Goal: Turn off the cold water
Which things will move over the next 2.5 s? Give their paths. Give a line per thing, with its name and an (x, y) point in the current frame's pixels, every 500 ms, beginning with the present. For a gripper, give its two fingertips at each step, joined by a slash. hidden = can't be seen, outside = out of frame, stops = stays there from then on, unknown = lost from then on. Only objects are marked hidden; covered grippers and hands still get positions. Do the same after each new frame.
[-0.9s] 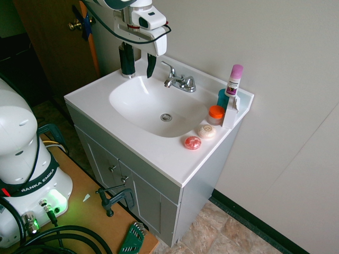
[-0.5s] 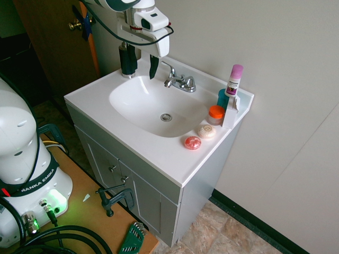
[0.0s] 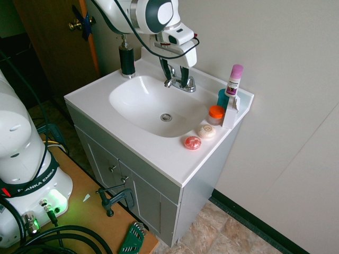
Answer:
gripper: (183, 85)/(169, 78) (199, 81)/(186, 75) (200, 87)/(188, 81) (210, 90)/(196, 84) (209, 84)/(195, 79) (172, 85)/(158, 76)

